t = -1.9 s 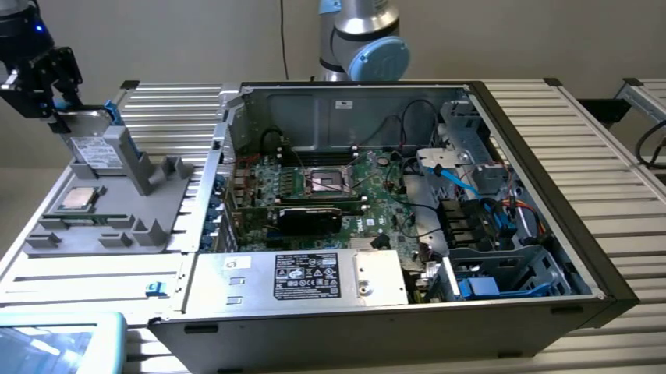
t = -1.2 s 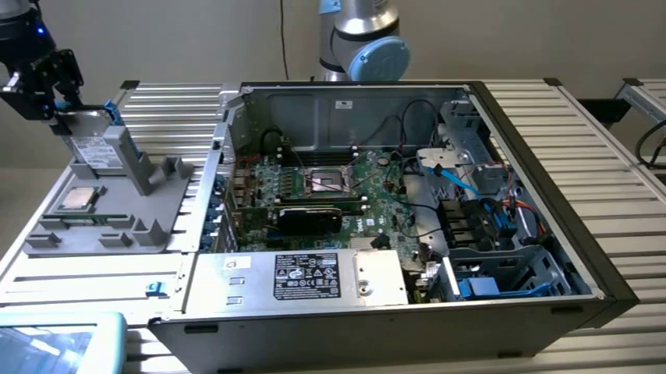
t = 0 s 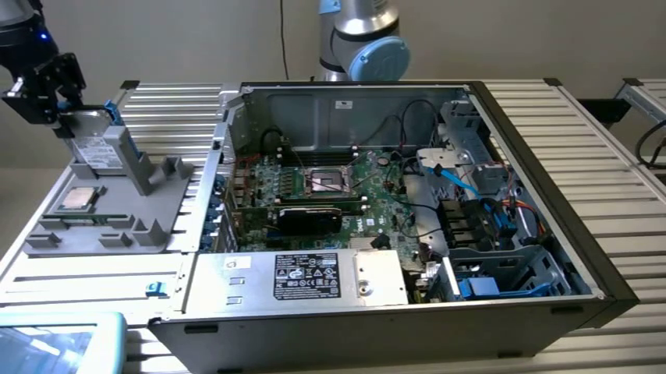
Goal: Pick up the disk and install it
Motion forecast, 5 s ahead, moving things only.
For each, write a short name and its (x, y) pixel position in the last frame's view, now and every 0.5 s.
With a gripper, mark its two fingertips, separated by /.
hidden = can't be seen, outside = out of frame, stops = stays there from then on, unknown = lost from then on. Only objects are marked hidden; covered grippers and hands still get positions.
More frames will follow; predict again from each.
hard disk in blue caddy: (102, 142) (102, 142) (102, 142) (102, 142) (102, 142) (102, 142) (101, 141) (98, 135) (94, 126) (90, 118) (87, 108)
gripper: (87, 124)/(72, 142) (88, 126)/(74, 144) (89, 127)/(75, 145) (88, 131)/(78, 143) (87, 133)/(79, 143) (86, 133)/(78, 143) (86, 132)/(77, 142) (82, 126)/(73, 136) (77, 117)/(68, 127) (71, 108)/(62, 118) (64, 97)/(55, 106)

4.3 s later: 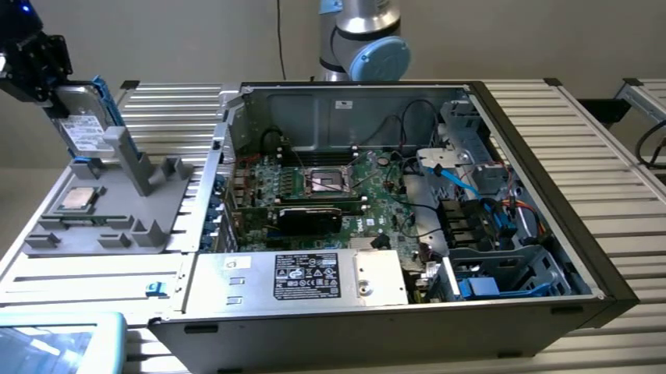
hard disk in blue caddy: (92, 122) (89, 112) (86, 102) (83, 93) (80, 83) (83, 74) (87, 65) (91, 57) (96, 53) (101, 48) (105, 43)
gripper: (73, 111)/(64, 121) (67, 101)/(58, 111) (61, 90)/(51, 100) (61, 81)/(51, 91) (62, 73)/(52, 83) (63, 63)/(53, 73) (69, 54)/(58, 63) (73, 43)/(62, 53) (75, 33)/(64, 42) (80, 29)/(68, 38) (87, 27)/(76, 36)

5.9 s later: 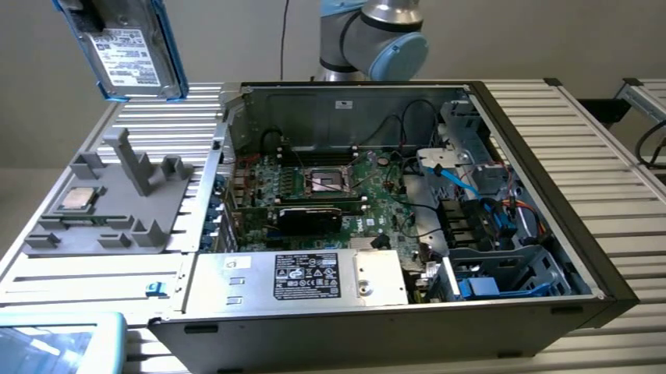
hard disk in blue caddy: (127, 43) (139, 44) (156, 46) (171, 48) (185, 51) (199, 53) (216, 56) (232, 58) (249, 61) (267, 64) (286, 68)
gripper: (105, 27)/(94, 36) (119, 28)/(109, 37) (135, 29)/(125, 39) (150, 30)/(141, 40) (165, 32)/(157, 42) (181, 34)/(173, 45) (197, 36)/(190, 47) (213, 38)/(207, 49) (230, 40)/(225, 52) (247, 42)/(243, 54) (265, 45)/(262, 57)

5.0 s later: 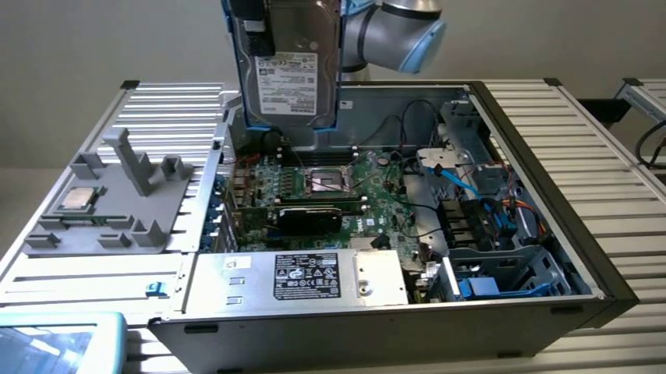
hard disk in blue caddy: (286, 68) (307, 70) (330, 71) (353, 72) (376, 73) (400, 73) (423, 75) (441, 76) (453, 77) stops
gripper: (265, 45)/(262, 57) (284, 47)/(282, 60) (305, 48)/(304, 61) (327, 47)/(327, 60) (349, 48)/(350, 61) (372, 49)/(374, 62) (394, 50)/(398, 63) (417, 51)/(422, 64) (424, 51)/(429, 64) stops

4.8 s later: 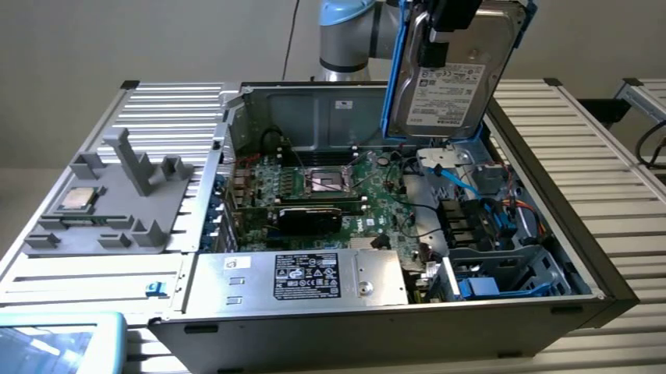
hard disk in blue caddy: (453, 77) (458, 80) (464, 83) (470, 86) (478, 92) (491, 103) (505, 113) (522, 121) (535, 129) (544, 136) (552, 143)
gripper: (424, 51)/(429, 65) (424, 51)/(429, 65) (430, 51)/(436, 64) (440, 56)/(447, 69) (447, 65)/(454, 79) (458, 74)/(467, 90) (472, 81)/(482, 98) (488, 87)/(500, 104) (505, 94)/(518, 112) (515, 101)/(529, 121) (523, 109)/(538, 130)

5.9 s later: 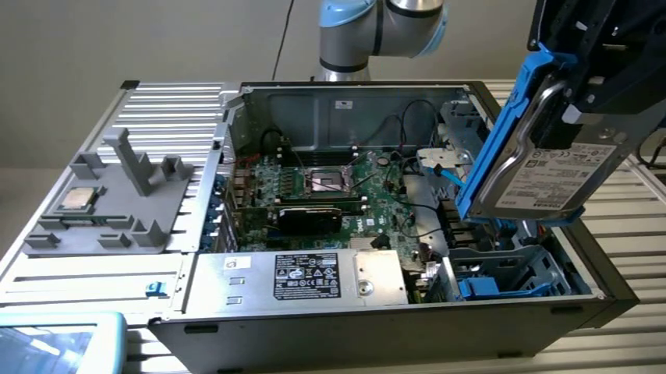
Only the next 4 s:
hard disk in blue caddy: (567, 156) (574, 162) (579, 168) (581, 180) (580, 190) (577, 198) (576, 200) (575, 202) (570, 207)
gripper: (533, 119)/(549, 141) (541, 123)/(558, 145) (543, 130)/(561, 153) (546, 142)/(564, 165) (545, 153)/(563, 178) (542, 162)/(559, 187) (542, 163)/(559, 187) (541, 163)/(558, 188) (538, 169)/(555, 193)

